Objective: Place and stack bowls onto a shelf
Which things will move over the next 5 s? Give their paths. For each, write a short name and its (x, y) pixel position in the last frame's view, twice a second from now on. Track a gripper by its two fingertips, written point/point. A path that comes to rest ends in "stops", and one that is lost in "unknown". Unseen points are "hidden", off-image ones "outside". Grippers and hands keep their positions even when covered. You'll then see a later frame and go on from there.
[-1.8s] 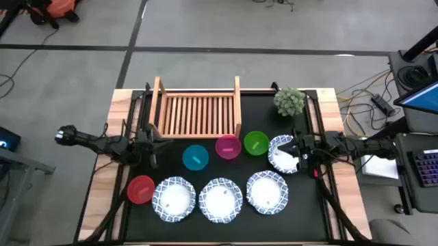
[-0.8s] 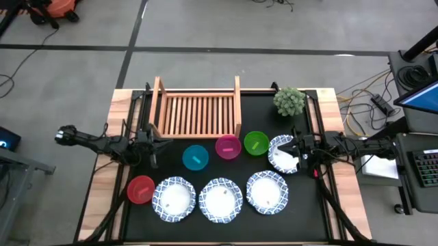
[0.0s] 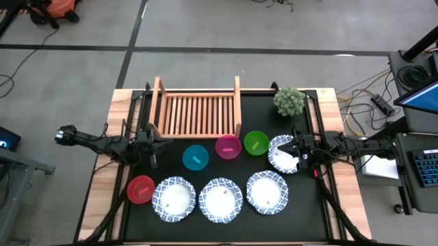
left gripper: (173, 141)/(173, 140) (173, 141)/(173, 140) (173, 141)/(173, 140) (173, 141)/(173, 140) (173, 140)/(173, 140) (172, 140)/(172, 139) (172, 139)/(172, 139) (171, 137)/(171, 136) (169, 134)/(169, 133) (172, 152)/(175, 143) (175, 171)/(181, 158)
right gripper: (277, 148)/(277, 147) (277, 148)/(277, 147) (277, 148)/(277, 147) (277, 148)/(277, 147) (279, 145)/(279, 143) (281, 141)/(281, 140) (283, 137)/(283, 136) (288, 130)/(288, 128) (292, 122)/(292, 120) (288, 121)/(288, 120) (286, 122)/(286, 120)

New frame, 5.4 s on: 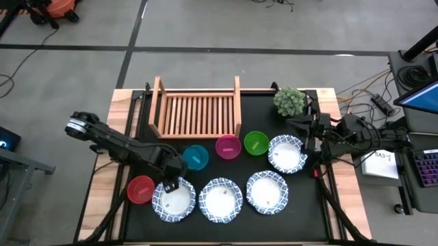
blue patterned paper bowl: (174, 199) (174, 198) (184, 189) (192, 174) (190, 120) (186, 108) (184, 111) stops
left gripper: (177, 183)/(185, 169) (180, 181)/(182, 177) (185, 172)/(187, 168) (189, 156)/(190, 153) (182, 106)/(182, 103) (178, 97)/(177, 94) (179, 101)/(176, 95) (180, 106)/(175, 96) (190, 125)/(189, 113) (194, 158)/(197, 145) (192, 168)/(196, 155)

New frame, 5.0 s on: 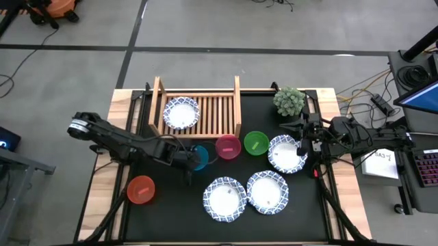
blue plastic bowl: (196, 158) (196, 158) (196, 158) (197, 157) (208, 131) (212, 112) (212, 108) stops
left gripper: (192, 168)/(196, 156) (191, 170)/(196, 158) (191, 169)/(194, 164) (193, 167)/(195, 164) (203, 140)/(203, 137) (207, 120)/(207, 117) (207, 116)/(207, 113) (206, 117)/(206, 110) (204, 122)/(204, 110) (206, 145)/(207, 135) (209, 157)/(210, 148)

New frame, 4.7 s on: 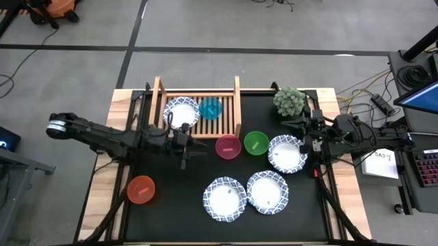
pink plastic bowl: (228, 147) (228, 147) (228, 147) (228, 147) (228, 147) (228, 147) (226, 147) (215, 126) (203, 99) (209, 101) (210, 105)
left gripper: (207, 154)/(208, 146) (209, 159)/(210, 150) (213, 163)/(215, 154) (220, 166)/(222, 153) (221, 162)/(222, 153) (222, 157)/(222, 153) (220, 156)/(220, 154) (210, 135)/(210, 132) (198, 108)/(197, 105) (204, 109)/(203, 107) (206, 113)/(205, 110)
right gripper: (281, 124)/(281, 122) (279, 125)/(279, 123) (278, 126)/(278, 124) (276, 126)/(276, 125) (273, 129)/(273, 127) (269, 131)/(269, 130) stops

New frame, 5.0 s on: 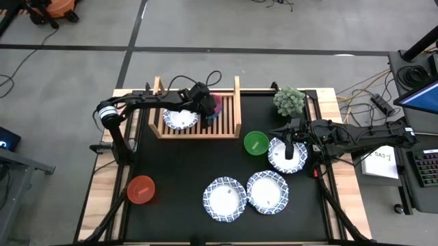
left gripper: (206, 113)/(205, 110) (205, 114)/(204, 106) (204, 112)/(201, 101) (205, 111)/(202, 100) (208, 112)/(206, 102) (210, 114)/(208, 105) (211, 113)/(209, 104) (212, 133)/(212, 122) (213, 157)/(216, 146) (214, 178)/(220, 166) (217, 183)/(221, 175)

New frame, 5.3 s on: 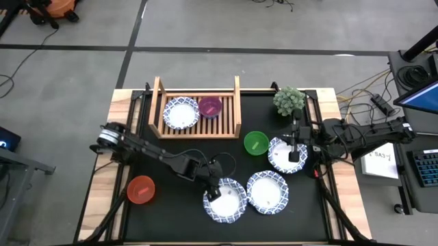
blue patterned paper bowl: (225, 200) (221, 201) (210, 180) (188, 116) (181, 100) (179, 101) (178, 101) (178, 103) (180, 108) stops
left gripper: (218, 185)/(222, 179) (215, 185)/(217, 182) (202, 164)/(203, 161) (179, 106)/(178, 103) (174, 92)/(172, 89) (177, 95)/(175, 92) (176, 94)/(174, 92) (177, 95)/(175, 93) (180, 106)/(178, 103) (182, 113)/(180, 110) (183, 118)/(181, 113)

